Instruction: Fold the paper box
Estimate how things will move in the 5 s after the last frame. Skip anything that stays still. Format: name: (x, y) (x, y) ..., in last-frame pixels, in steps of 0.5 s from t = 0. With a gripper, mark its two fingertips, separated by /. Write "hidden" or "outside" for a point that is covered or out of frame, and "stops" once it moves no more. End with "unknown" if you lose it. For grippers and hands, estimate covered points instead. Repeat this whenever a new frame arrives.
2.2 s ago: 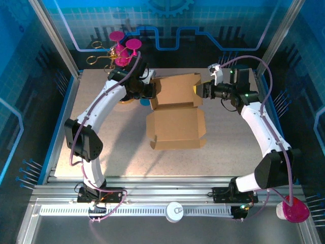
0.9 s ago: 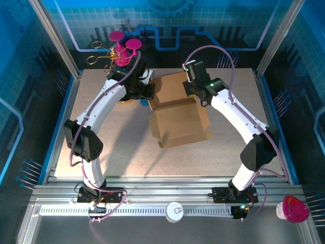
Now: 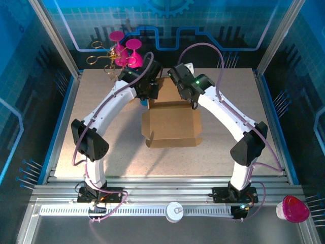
brown cardboard box: (172, 112) (173, 114) (174, 116) (173, 117) (172, 116) (179, 119) (189, 117) (203, 111) (202, 107) (201, 108) (193, 112)
robot's left gripper: (149, 95)/(150, 95) (148, 100)/(151, 100) (149, 100)/(154, 100) (149, 98)/(149, 98) (148, 96)/(148, 96) (146, 94)/(153, 95) (146, 92)/(158, 90) (149, 114)/(161, 109) (163, 123)/(175, 117) (169, 118)/(180, 113) (175, 116)/(177, 115)
robot's right gripper: (193, 87)/(193, 87) (192, 89)/(192, 89) (192, 91)/(192, 91) (192, 92)/(192, 92) (192, 92)/(192, 92) (195, 93)/(195, 93) (211, 98)/(211, 98) (234, 112)/(234, 113) (228, 120)/(228, 120) (226, 121)/(226, 122) (223, 122)/(223, 123)

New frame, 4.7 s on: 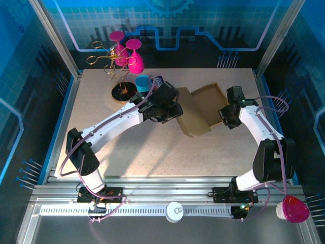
brown cardboard box: (200, 109) (188, 115) (176, 116) (171, 119) (171, 121) (172, 120) (173, 119) (173, 120) (174, 119) (176, 118) (178, 117)
robot's left gripper: (171, 117)/(179, 113) (173, 113)/(173, 113) (158, 106)/(159, 107) (160, 106)/(160, 106) (160, 106)/(160, 106) (160, 99)/(164, 106) (130, 111)/(142, 114) (139, 113)/(149, 115) (150, 112)/(153, 112) (152, 112)/(152, 112) (157, 110)/(157, 110)
robot's right gripper: (225, 121)/(225, 121) (217, 122)/(221, 129) (200, 103)/(210, 107) (187, 103)/(197, 94) (181, 99)/(186, 93) (183, 97)/(183, 97) (192, 102)/(192, 102) stops

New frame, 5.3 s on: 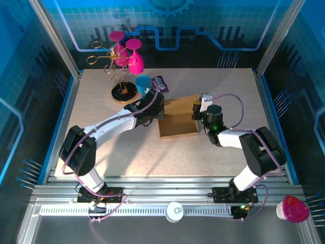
brown cardboard box: (178, 116) (181, 121) (184, 125) (186, 126) (185, 129) stops
robot's left gripper: (158, 110)/(158, 110) (157, 114)/(158, 114) (162, 119)/(162, 119) (164, 119)/(164, 119) (165, 118)/(165, 118) (167, 118)/(167, 118) (166, 116)/(166, 116) (166, 115)/(166, 115) (166, 114)/(166, 114) (165, 119)/(166, 119) (162, 126)/(168, 127)
robot's right gripper: (195, 103)/(195, 103) (195, 105)/(195, 105) (196, 109)/(203, 109) (200, 115)/(210, 117) (214, 97)/(225, 103) (210, 108)/(216, 116) (205, 111)/(210, 119) (203, 118)/(207, 124) (201, 117)/(203, 122) (201, 120)/(203, 124) (202, 123)/(204, 125)

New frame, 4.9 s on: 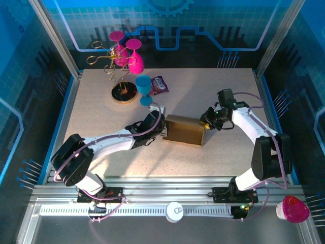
brown cardboard box: (184, 130) (188, 130) (189, 130) (190, 132) (189, 134) (189, 134) (187, 132) (185, 130) (182, 128) (180, 125) (179, 126)
robot's left gripper: (164, 123)/(167, 124) (156, 132)/(165, 132) (156, 130)/(164, 127) (165, 134)/(173, 131) (167, 136)/(172, 134) (169, 135)/(171, 135) (167, 134)/(167, 134) (165, 134)/(165, 134) (156, 129)/(164, 126) (145, 127)/(151, 116) (156, 133)/(159, 119)
robot's right gripper: (201, 122)/(203, 125) (203, 125)/(206, 127) (204, 127)/(207, 128) (205, 129)/(209, 130) (206, 126)/(215, 128) (204, 128)/(213, 134) (200, 129)/(208, 136) (195, 128)/(200, 134) (192, 127)/(194, 132) (192, 123)/(194, 130) (191, 122)/(193, 129)

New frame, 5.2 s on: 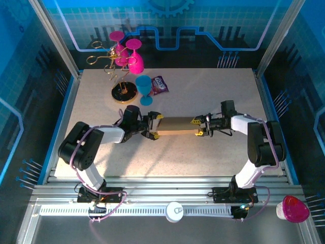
brown cardboard box: (179, 126) (178, 126) (178, 125) (178, 124) (178, 124) (172, 126) (164, 128) (160, 127) stops
robot's left gripper: (161, 133)/(163, 118) (164, 128)/(164, 120) (164, 126)/(164, 119) (165, 126)/(165, 118) (165, 126)/(165, 118) (160, 131)/(159, 123) (149, 134)/(148, 127) (145, 133)/(144, 126) stops
robot's right gripper: (191, 123)/(192, 131) (191, 123)/(191, 130) (190, 122)/(191, 129) (191, 122)/(191, 129) (191, 122)/(191, 129) (195, 112)/(198, 125) (197, 111)/(202, 111) (182, 122)/(187, 119) (181, 119)/(185, 117) (182, 116)/(182, 116) (182, 119)/(184, 118)

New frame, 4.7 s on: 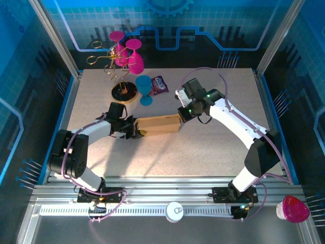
robot's left gripper: (145, 133)/(144, 126) (145, 133)/(144, 126) (145, 133)/(144, 126) (145, 133)/(144, 126) (145, 133)/(144, 126) (143, 134)/(141, 122) (127, 133)/(127, 120) (126, 120)/(133, 118) (129, 122)/(137, 123) (132, 121)/(137, 122) (135, 121)/(136, 121)

